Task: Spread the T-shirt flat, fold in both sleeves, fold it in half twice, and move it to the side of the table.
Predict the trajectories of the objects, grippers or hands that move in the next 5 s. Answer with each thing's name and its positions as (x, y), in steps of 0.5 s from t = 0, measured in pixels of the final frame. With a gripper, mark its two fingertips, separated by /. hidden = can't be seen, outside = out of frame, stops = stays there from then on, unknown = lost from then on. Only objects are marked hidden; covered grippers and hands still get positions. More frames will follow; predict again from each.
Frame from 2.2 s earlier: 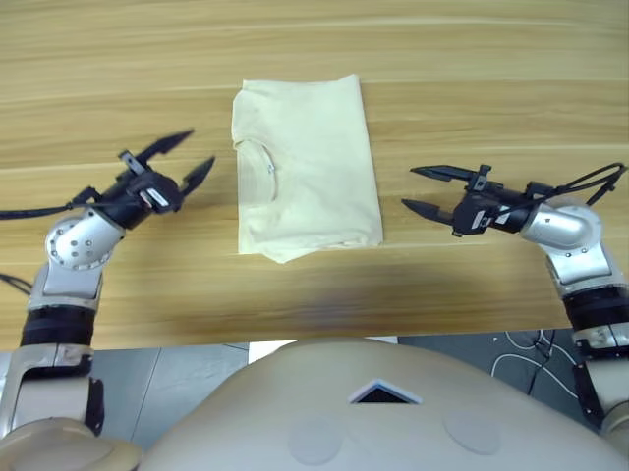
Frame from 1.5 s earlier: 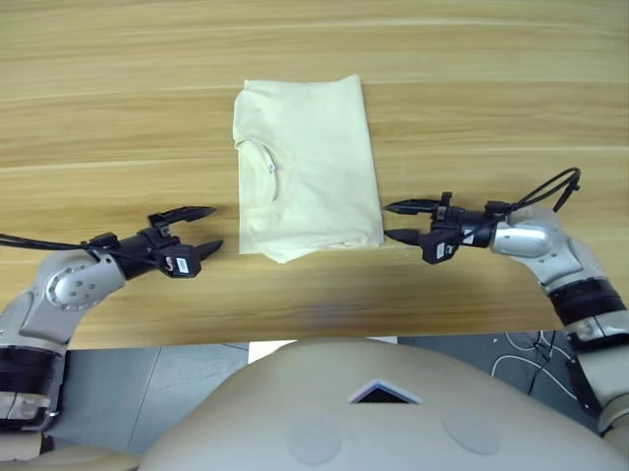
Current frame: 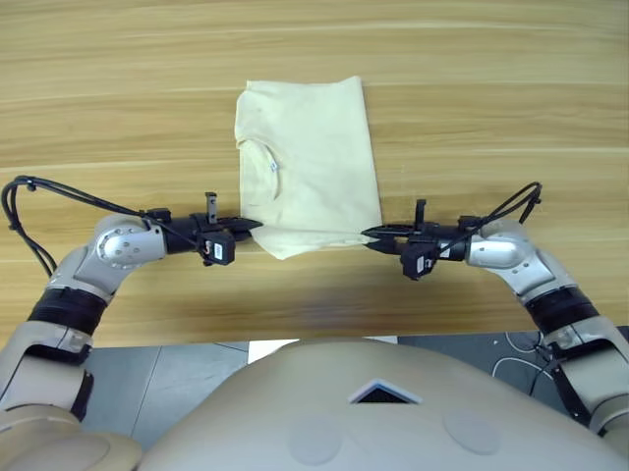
pale yellow T-shirt: (308, 166) (310, 174) (318, 164) (317, 146) (317, 126) (324, 123) (310, 112) (304, 148) (301, 173) (307, 156) (312, 149)
left gripper: (263, 225)/(255, 234) (272, 232)/(261, 243) (258, 186)/(255, 199) (260, 134)/(259, 147) (262, 91)/(263, 101) (268, 90)/(280, 114) (232, 65)/(251, 79) (162, 86)/(185, 85) (111, 102)/(136, 88) (130, 99)/(155, 84) (134, 99)/(159, 83)
right gripper: (361, 233)/(365, 244) (361, 243)/(366, 252) (385, 214)/(388, 224) (374, 131)/(374, 139) (378, 80)/(376, 89) (386, 49)/(369, 76) (344, 109)/(334, 135) (316, 147)/(307, 176) (297, 173)/(288, 202) (312, 148)/(300, 170) (322, 118)/(308, 136)

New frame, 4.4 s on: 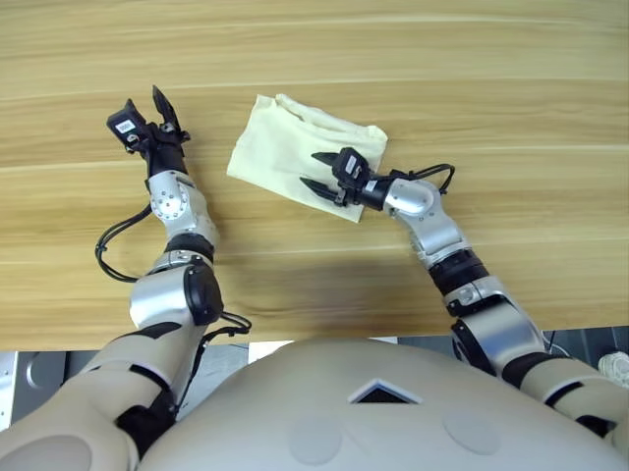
pale yellow T-shirt: (307, 157) (310, 151) (319, 139) (334, 127) (375, 126) (375, 132) (375, 132) (375, 132) (375, 132) (375, 132) (420, 128)
left gripper: (130, 99)/(154, 84) (134, 99)/(158, 83) (138, 98)/(161, 83) (136, 98)/(159, 83) (108, 111)/(131, 95) (53, 146)/(72, 126) (42, 149)/(61, 128) (39, 150)/(58, 130) (36, 151)/(55, 131) stops
right gripper: (311, 155)/(299, 178) (319, 121)/(306, 140) (334, 105)/(318, 118) (358, 101)/(339, 108) (396, 121)/(370, 126) (328, 38)/(298, 57) (396, 77)/(371, 78) (421, 80)/(397, 81) (398, 56)/(372, 62) (375, 31)/(348, 42) (436, 30)/(410, 38)

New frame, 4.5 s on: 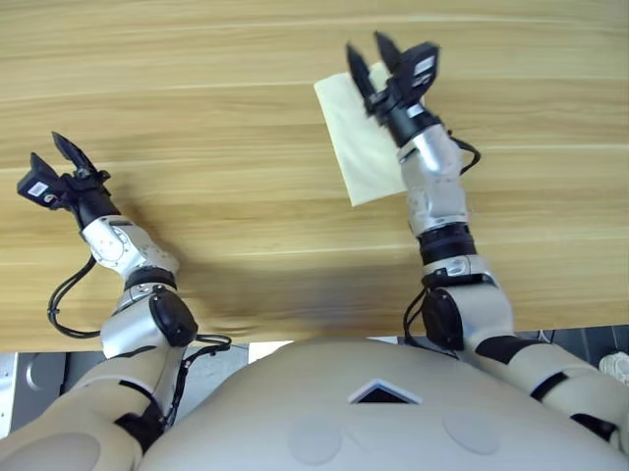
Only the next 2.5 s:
pale yellow T-shirt: (375, 132) (420, 128) (465, 125) (492, 124) (495, 126) (496, 128)
left gripper: (32, 152)/(52, 132) (33, 152)/(55, 133) (34, 152)/(59, 134) (70, 142)/(100, 128) (159, 115)/(199, 111) (230, 94)/(278, 98)
right gripper: (375, 31)/(348, 42) (436, 30)/(410, 38) (497, 28)/(472, 34) (502, 42)/(475, 49) (422, 77)/(391, 91) (358, 105)/(323, 126)

